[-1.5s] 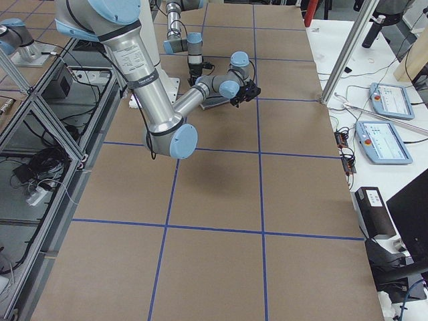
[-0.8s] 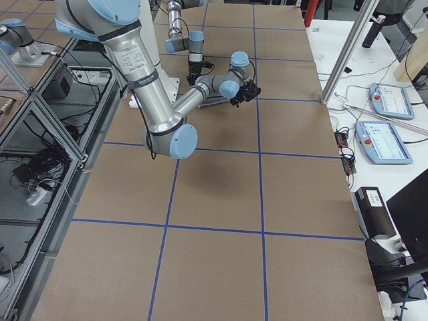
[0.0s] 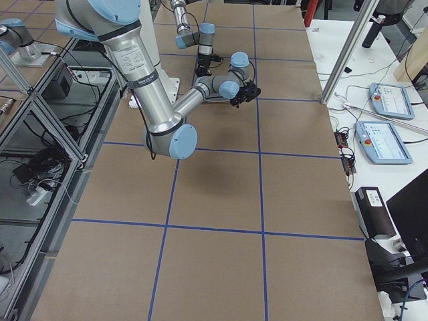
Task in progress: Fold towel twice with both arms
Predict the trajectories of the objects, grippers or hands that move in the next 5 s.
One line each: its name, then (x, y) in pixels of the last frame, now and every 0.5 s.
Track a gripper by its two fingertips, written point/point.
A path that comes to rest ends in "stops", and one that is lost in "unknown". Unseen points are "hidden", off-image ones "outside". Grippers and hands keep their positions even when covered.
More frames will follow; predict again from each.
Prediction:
grey and pink towel: (221, 96) (224, 96) (227, 97) (231, 98) (234, 98) (236, 99) (237, 99) stops
robot's left gripper: (200, 88)/(200, 88) (206, 85)/(206, 85) (213, 83)/(213, 83) (221, 85)/(221, 85) (233, 85)/(233, 85) (239, 86)/(239, 86) (241, 86)/(242, 86) (246, 88)/(246, 88) (249, 90)/(249, 90) (252, 92)/(254, 92) (249, 88)/(260, 88)
robot's right gripper: (250, 98)/(238, 107) (250, 99)/(238, 108) (251, 102)/(239, 111) (252, 107)/(239, 115) stops

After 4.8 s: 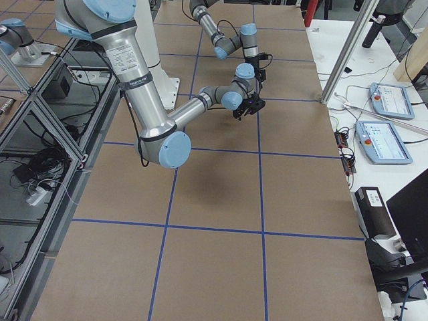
robot's left gripper: (251, 90)/(259, 90) (247, 87)/(258, 88) (242, 90)/(254, 91) (241, 91)/(252, 92) (244, 88)/(255, 88) (248, 73)/(260, 73) (250, 62)/(262, 61) stops
robot's right gripper: (252, 111)/(240, 119) (252, 107)/(240, 116) (252, 106)/(239, 115) (252, 106)/(239, 115) (250, 102)/(238, 111) (243, 95)/(232, 105) (234, 94)/(227, 103) (232, 96)/(229, 102) (233, 96)/(231, 101) (236, 95)/(235, 101) (238, 95)/(238, 101)

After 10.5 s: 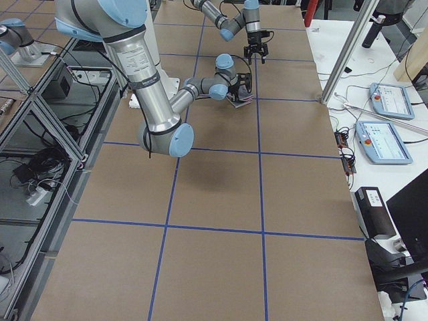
robot's left gripper: (250, 65)/(262, 64) (250, 65)/(262, 64) (250, 65)/(262, 64) (250, 65)/(262, 64) (250, 65)/(262, 63) (249, 67)/(261, 66) (246, 76)/(258, 73) (241, 83)/(250, 78) (238, 89)/(245, 85) (241, 93)/(248, 89) (242, 95)/(248, 92)
robot's right gripper: (238, 99)/(238, 99) (237, 103)/(237, 103) (236, 104)/(236, 104) (235, 105)/(235, 105) (234, 107)/(234, 107) (230, 105)/(230, 111) (235, 102)/(232, 116) (243, 106)/(240, 122) (244, 108)/(241, 123) stops

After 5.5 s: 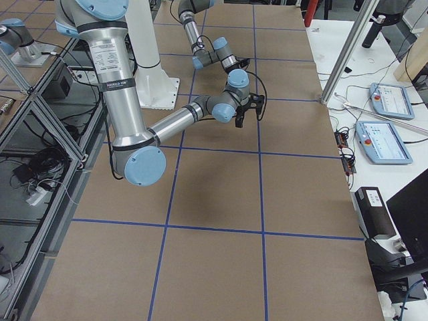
robot's left gripper: (241, 95)/(248, 93) (241, 95)/(248, 93) (241, 96)/(247, 93) (239, 96)/(246, 93) (238, 95)/(244, 92) (236, 97)/(243, 94) (236, 96)/(243, 93) (240, 79)/(247, 76) (249, 49)/(253, 50) (257, 22)/(258, 28) (250, 2)/(248, 9)
robot's right gripper: (244, 111)/(241, 126) (244, 111)/(240, 126) (244, 110)/(241, 125) (244, 110)/(240, 125) (244, 111)/(240, 126) (244, 111)/(240, 126) (244, 111)/(240, 126) (248, 116)/(244, 131) (255, 135)/(254, 151) (260, 153)/(263, 170) (259, 165)/(264, 184)

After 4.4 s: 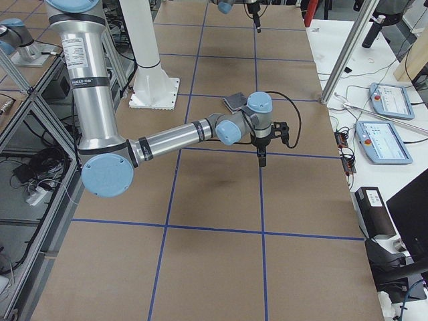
robot's left gripper: (257, 26)/(258, 31) (252, 6)/(250, 13) outside outside outside outside outside outside stops
robot's right gripper: (260, 150)/(262, 168) (260, 163)/(264, 182) (250, 177)/(256, 197) (238, 188)/(242, 209) (235, 190)/(238, 212) stops

